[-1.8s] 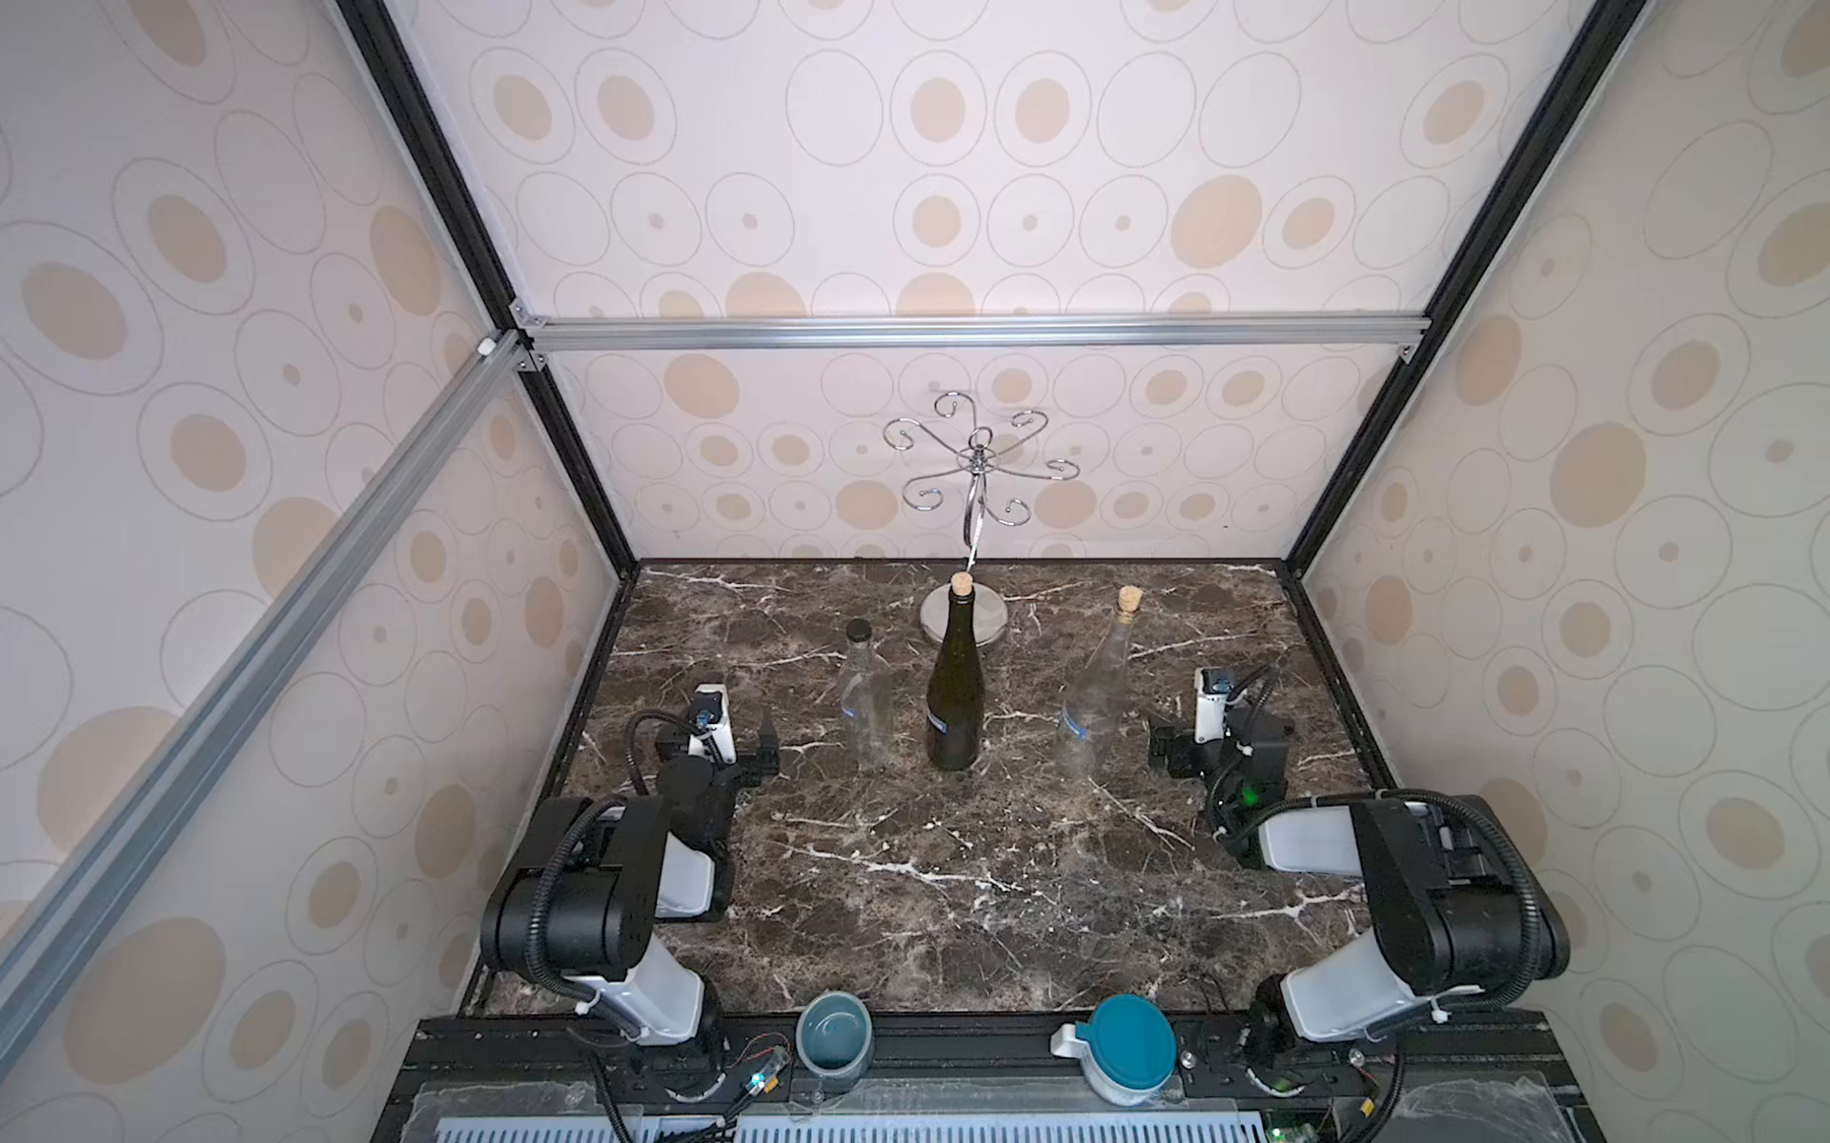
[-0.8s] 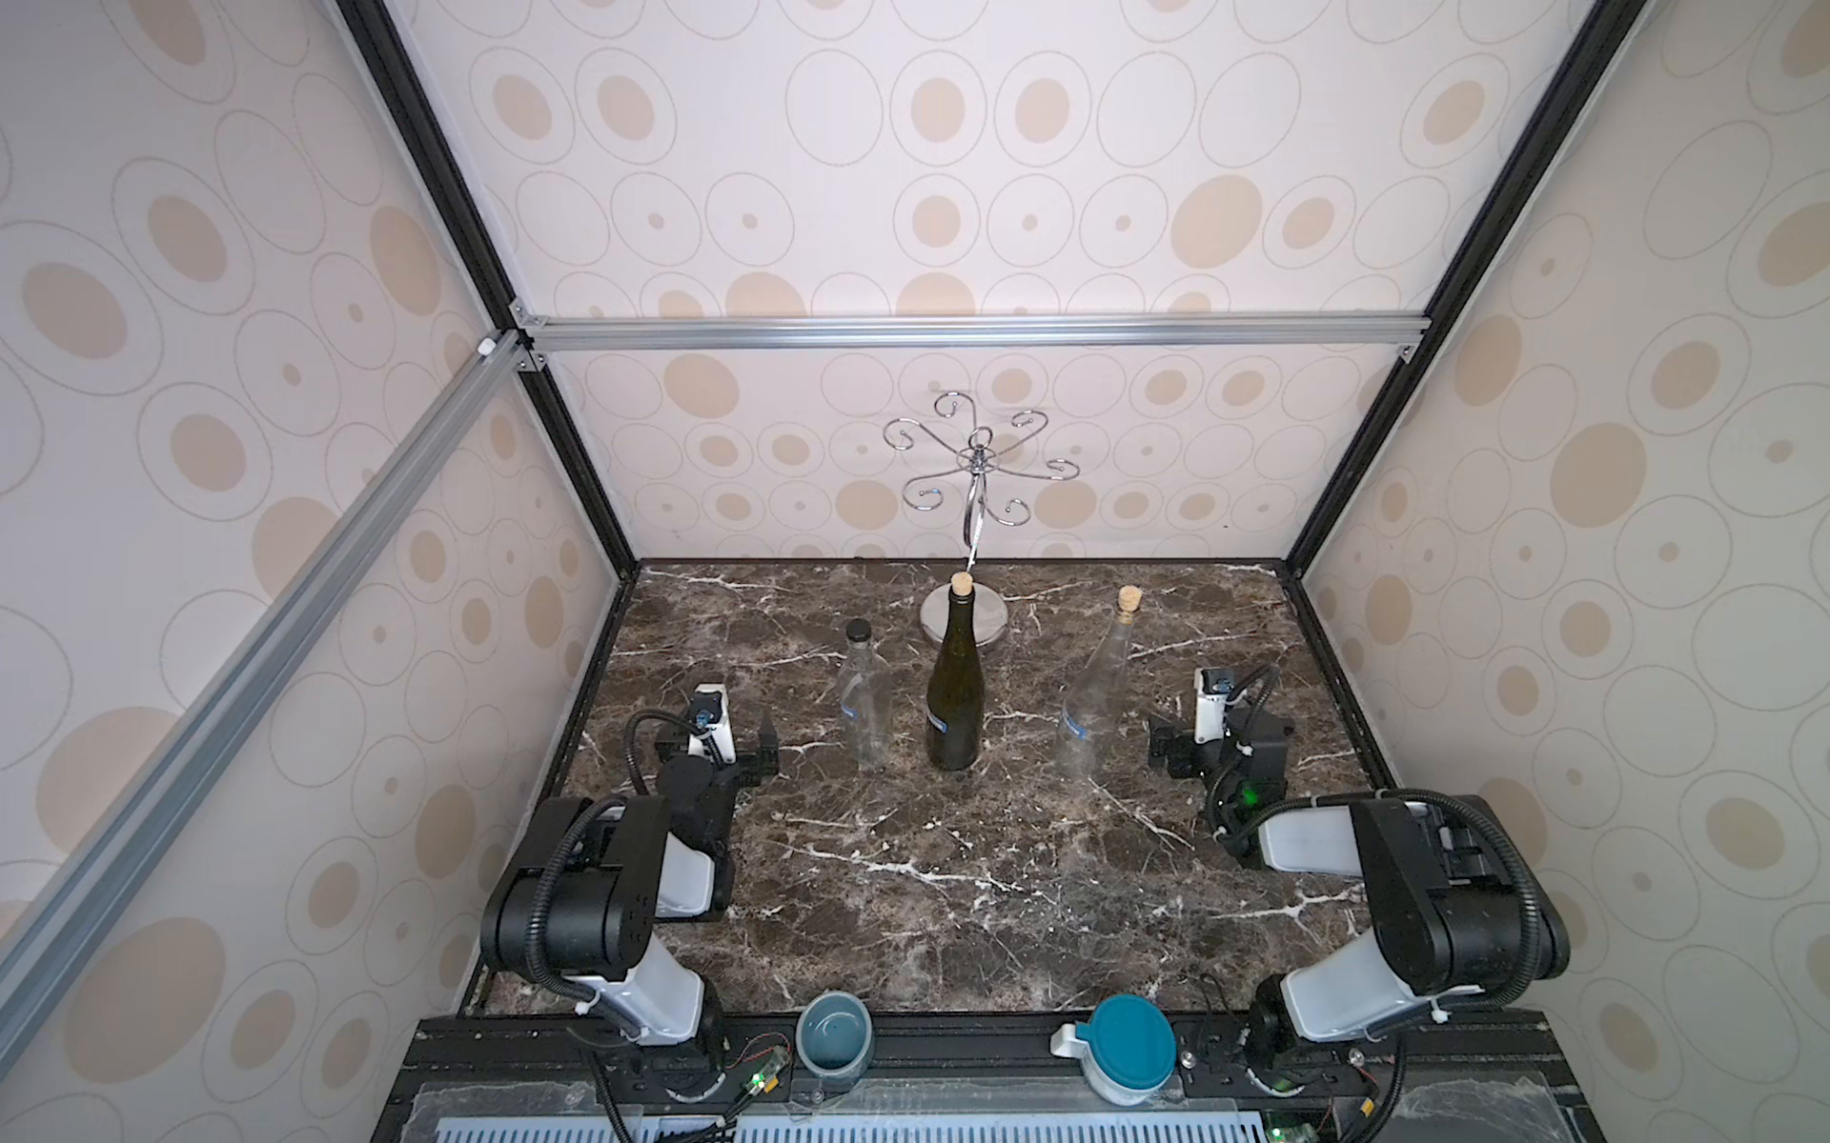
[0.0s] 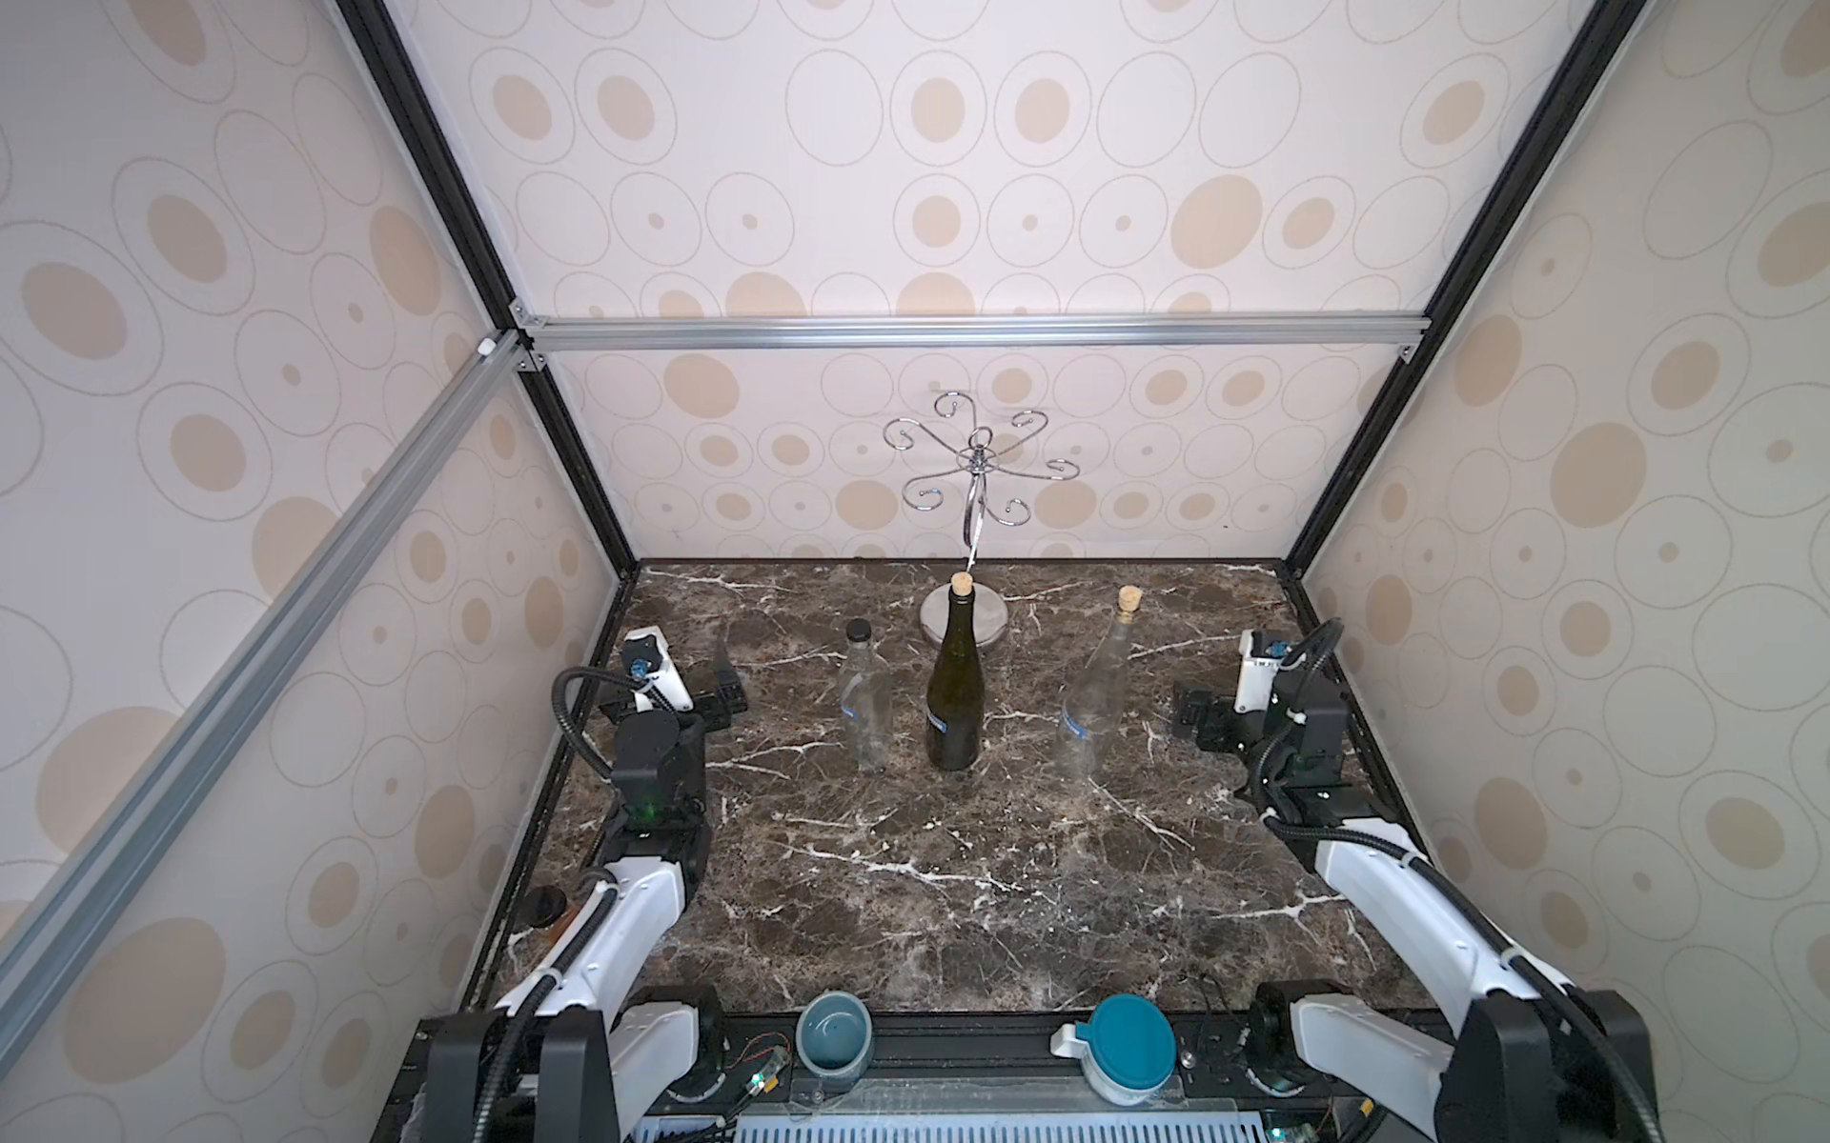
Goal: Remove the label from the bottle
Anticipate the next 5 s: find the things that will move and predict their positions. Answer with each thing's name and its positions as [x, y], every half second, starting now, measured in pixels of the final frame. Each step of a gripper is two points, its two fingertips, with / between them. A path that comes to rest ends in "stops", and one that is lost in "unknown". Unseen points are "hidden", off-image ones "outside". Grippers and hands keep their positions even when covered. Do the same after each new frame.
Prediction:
robot's left gripper: [643, 659]/[720, 640] [653, 621]/[728, 601] [677, 615]/[746, 593] [687, 617]/[753, 594] [692, 616]/[757, 594] [693, 616]/[757, 594] [693, 617]/[758, 595] [700, 618]/[764, 597] [700, 614]/[764, 593] [700, 603]/[764, 583] [703, 595]/[771, 581]
robot's right gripper: [1178, 685]/[1248, 689] [1193, 689]/[1262, 691] [1159, 693]/[1212, 685] [1113, 663]/[1160, 651] [1104, 652]/[1150, 640] [1098, 648]/[1142, 637] [1091, 644]/[1134, 634] [1089, 639]/[1124, 630] [1098, 634]/[1119, 627] [1096, 642]/[1114, 635] [1067, 678]/[1082, 666]

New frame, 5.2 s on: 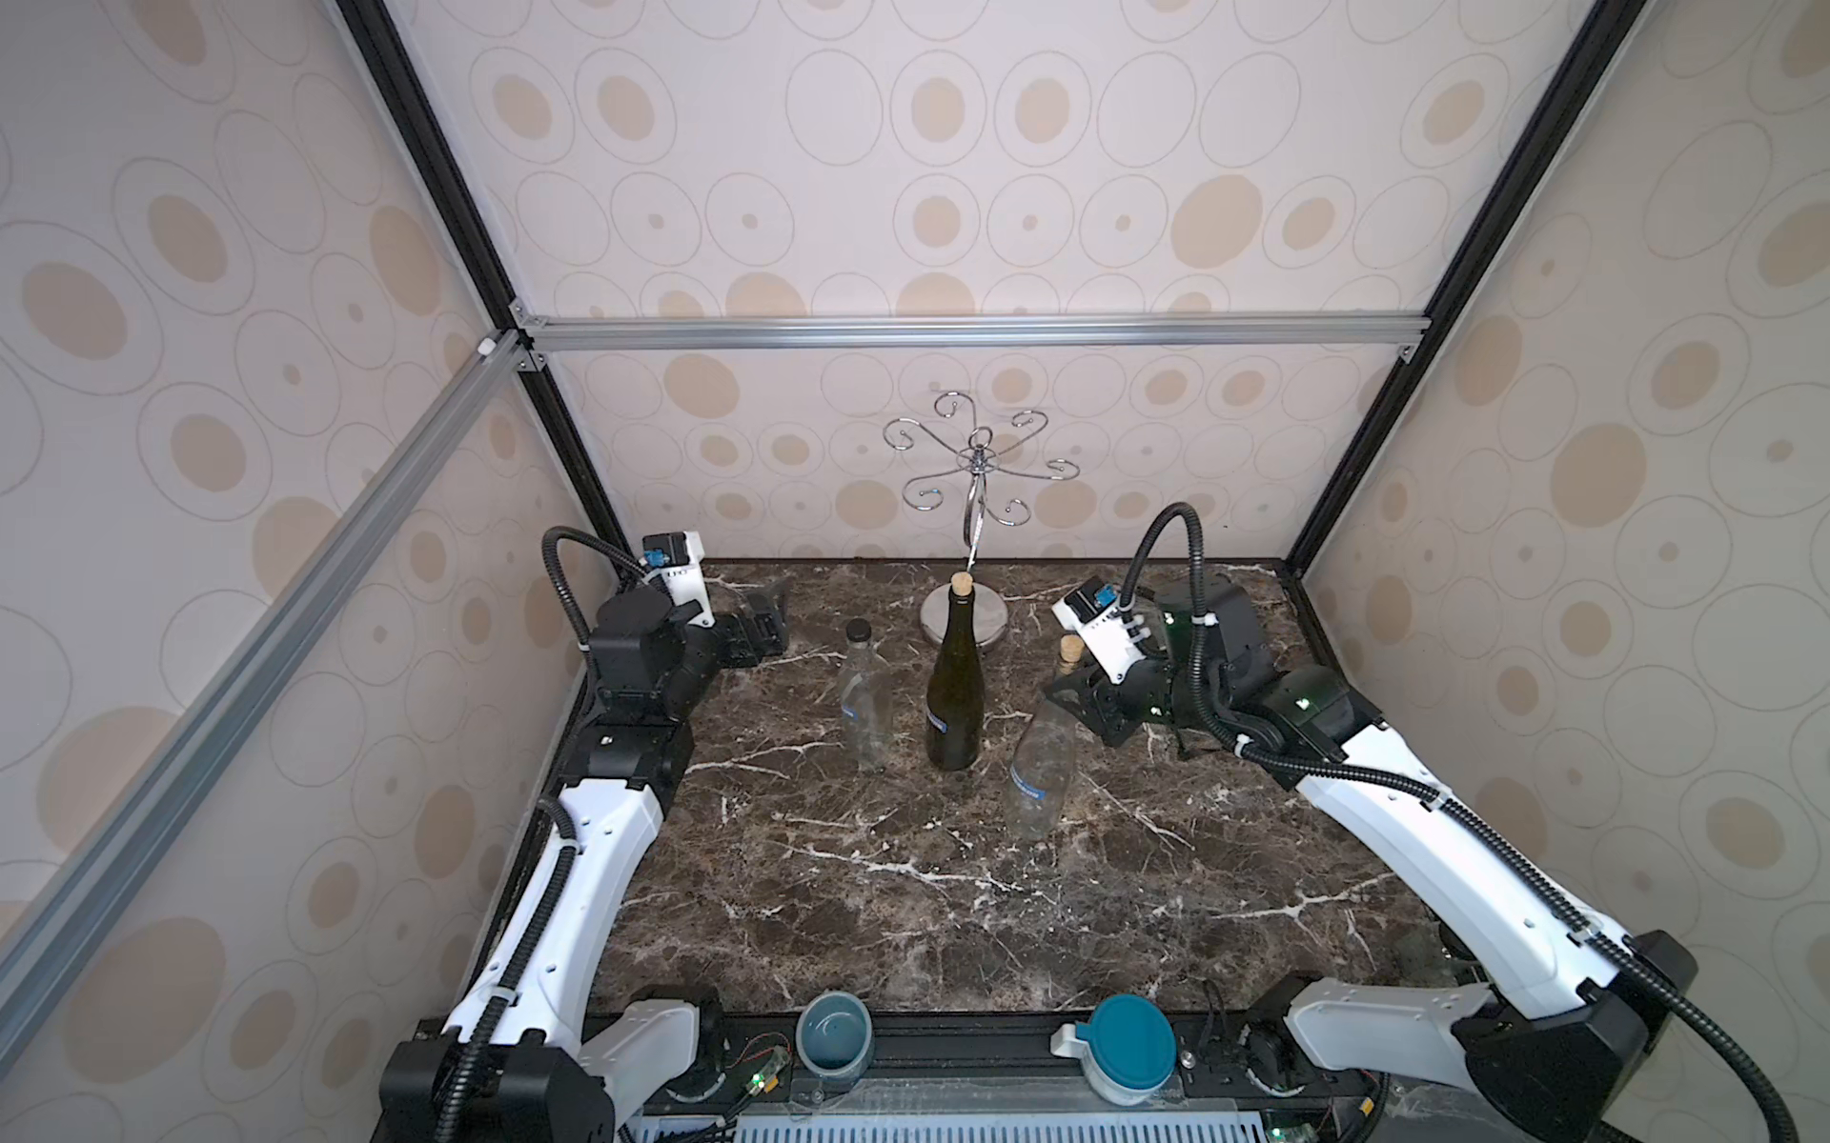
robot's left gripper: [717, 592]/[786, 584] [742, 583]/[811, 583] [754, 586]/[823, 588] [769, 588]/[837, 600] [785, 595]/[850, 619] [894, 637]/[943, 688] [954, 662]/[1005, 719] [986, 678]/[1034, 741] [1026, 671]/[1064, 719] [1044, 666]/[1070, 697] [1045, 660]/[1059, 674]
robot's right gripper: [1049, 689]/[1063, 676] [1032, 702]/[1045, 687] [1022, 702]/[1044, 678] [1023, 706]/[1059, 669] [1083, 659]/[1131, 627] [1146, 618]/[1203, 612] [1137, 629]/[1193, 630] [1137, 640]/[1193, 642] stops

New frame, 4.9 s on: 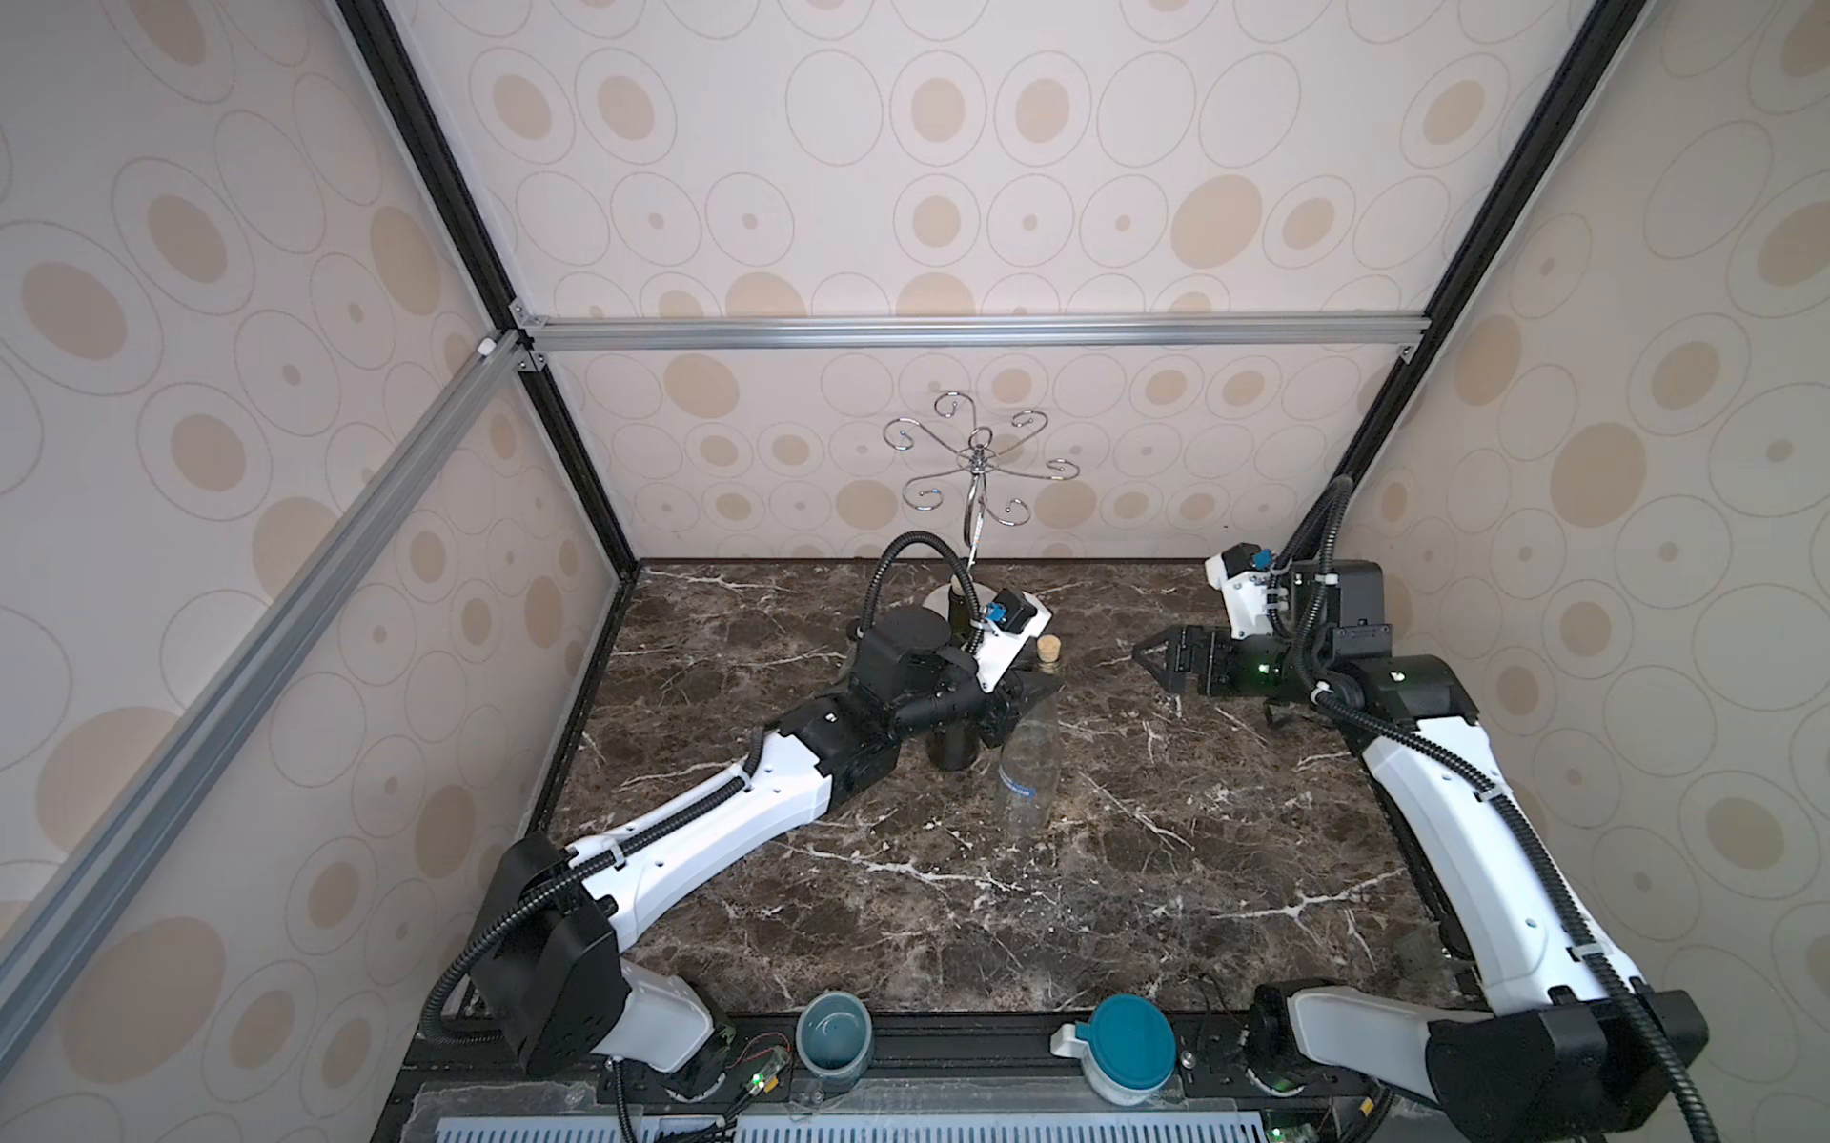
clear glass bottle with cork: [1029, 746] [1041, 715] [1048, 709] [1056, 709] [1063, 711] stops
robot's left gripper: [1048, 665]/[1061, 680] [1054, 626]/[1071, 637] [1060, 623]/[1080, 630] [1062, 617]/[1083, 622] [1061, 611]/[1123, 630] [1074, 619]/[1140, 673] [1061, 620]/[1113, 674] [1066, 613]/[1102, 655] [1084, 624]/[1098, 642] [1085, 616]/[1101, 627] [1095, 629]/[1116, 636]
robot's right gripper: [1137, 651]/[1192, 653] [1135, 647]/[1189, 648] [1135, 648]/[1189, 648] [1136, 649]/[1190, 649] [1138, 654]/[1192, 654] [1173, 657]/[1235, 663] [1188, 665]/[1249, 677] [1184, 676]/[1244, 688] stops

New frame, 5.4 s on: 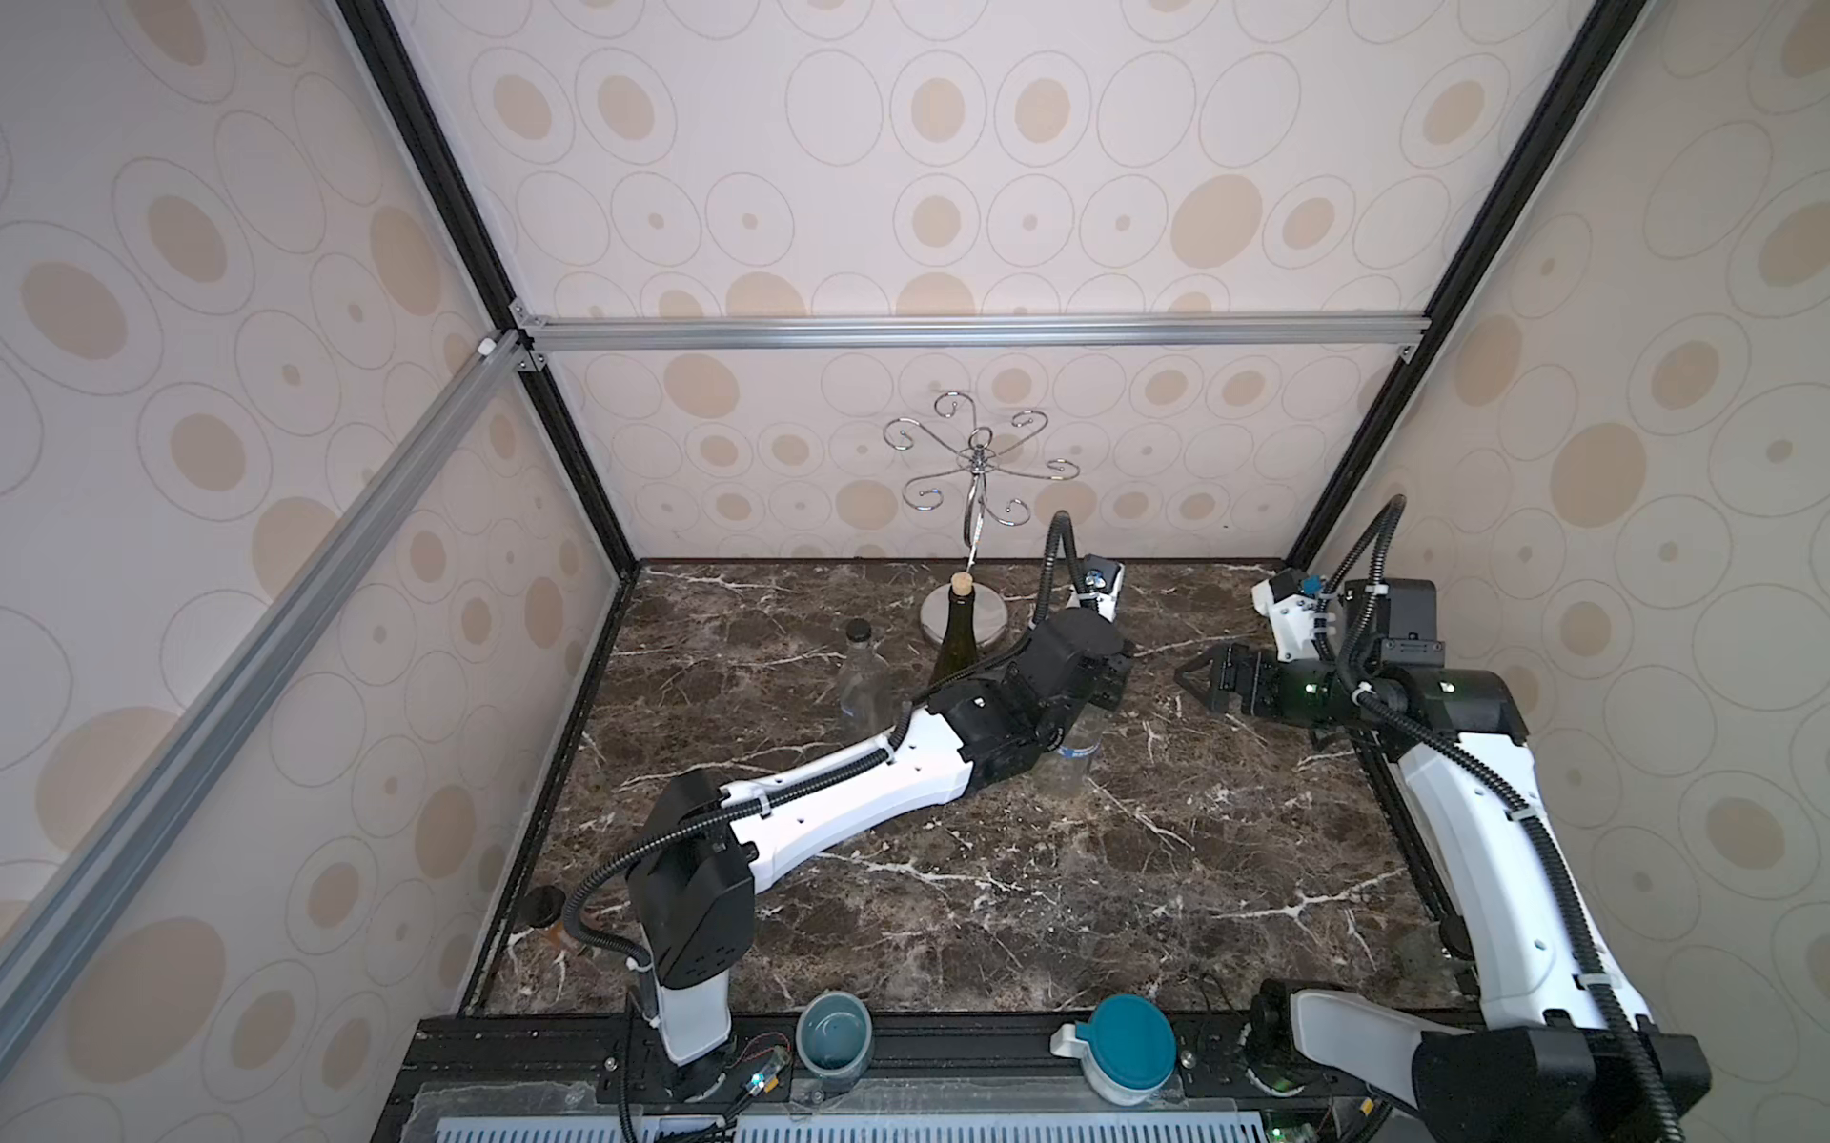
robot's left gripper: [1085, 620]/[1125, 631] [1066, 628]/[1143, 661] [1060, 629]/[1114, 682] [1077, 621]/[1116, 671] [1094, 626]/[1117, 658] [1102, 628]/[1114, 642] [1118, 629]/[1136, 641] [1102, 632]/[1124, 639] [1073, 633]/[1147, 654] [1057, 616]/[1124, 661] [1089, 638]/[1132, 683]
robot's right gripper: [1179, 674]/[1233, 686] [1177, 676]/[1229, 687] [1171, 702]/[1220, 714] stops

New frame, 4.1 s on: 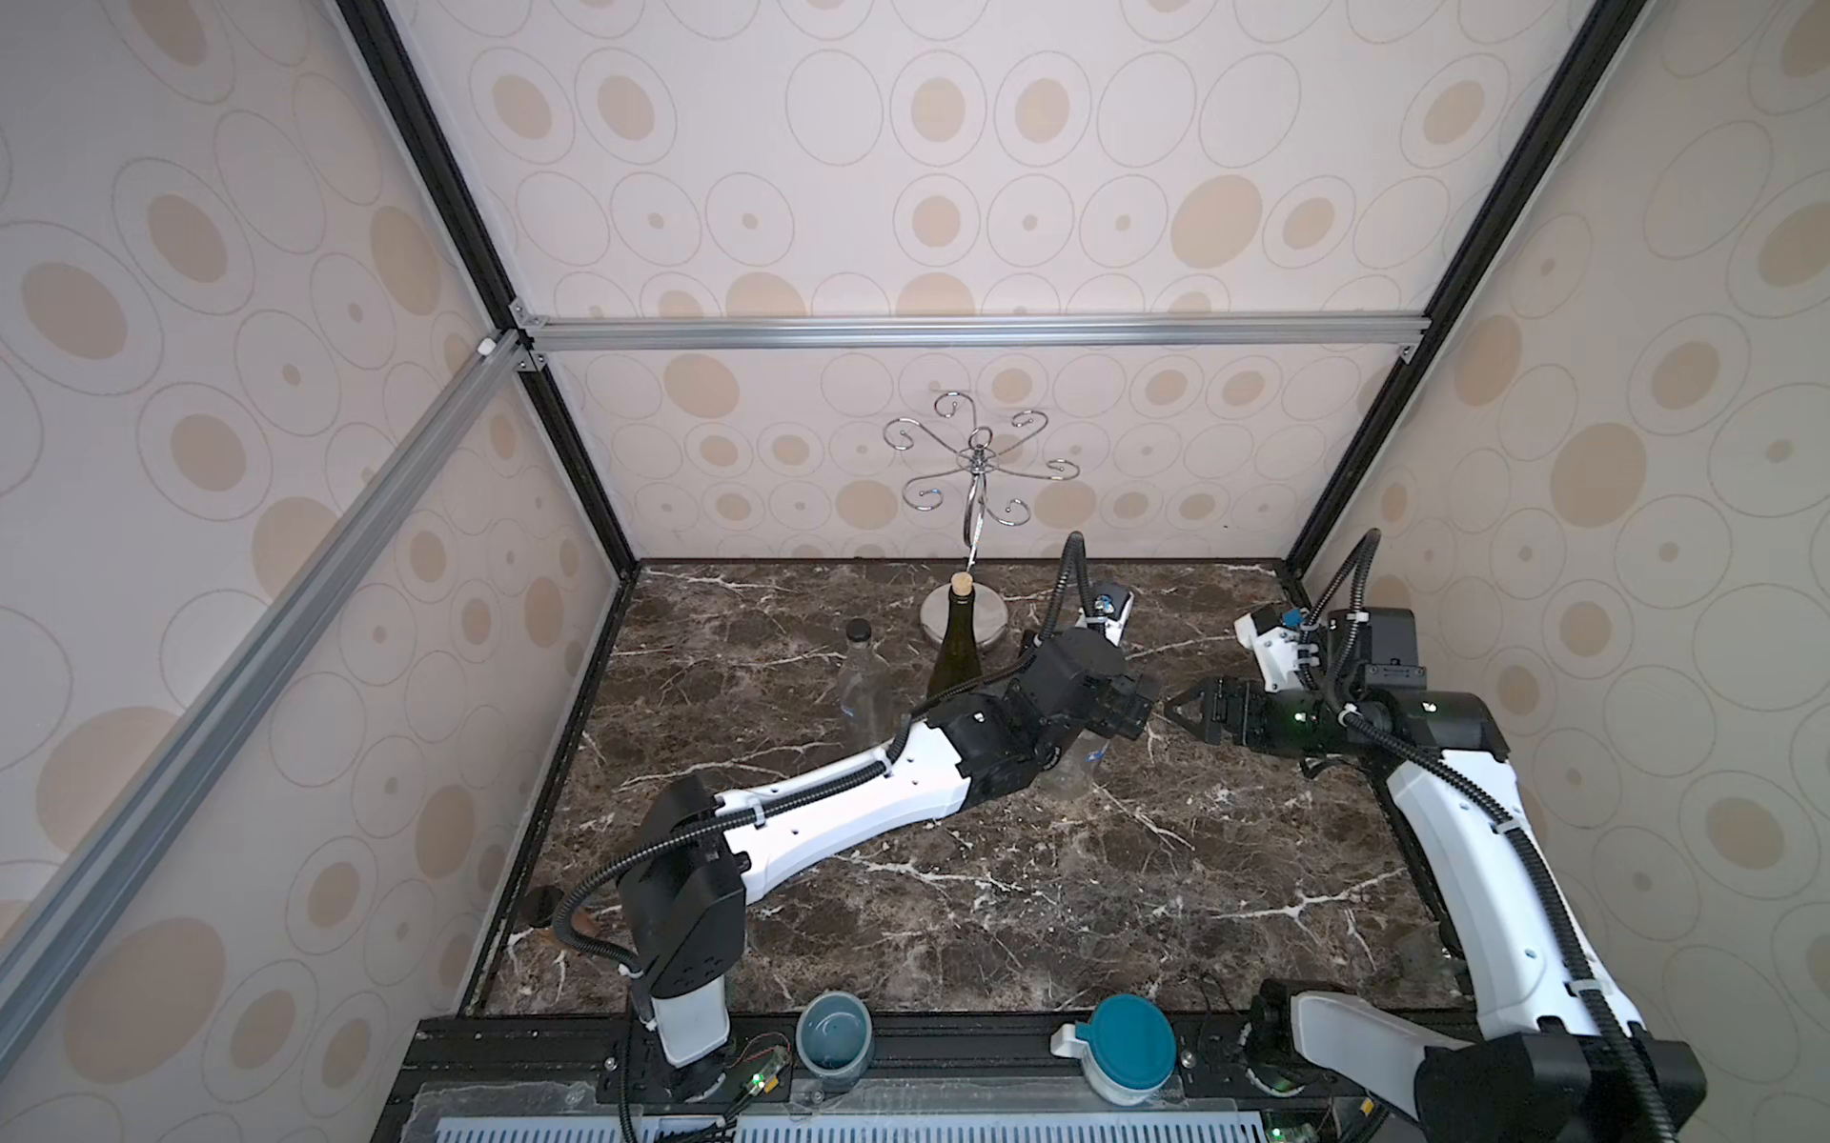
robot's left gripper: [1069, 639]/[1148, 667] [1055, 614]/[1118, 661] [1093, 638]/[1133, 680] [1108, 630]/[1124, 647] [1096, 621]/[1114, 632] [1103, 636]/[1121, 646] stops
robot's right gripper: [1168, 708]/[1217, 719] [1172, 713]/[1221, 722] [1174, 714]/[1222, 722] [1173, 723]/[1219, 730] [1124, 766]/[1173, 761] [1096, 760]/[1142, 756] [1093, 760]/[1140, 757] [1105, 759]/[1155, 758] [1119, 756]/[1168, 755] [1096, 772]/[1134, 767] [1098, 766]/[1120, 764]

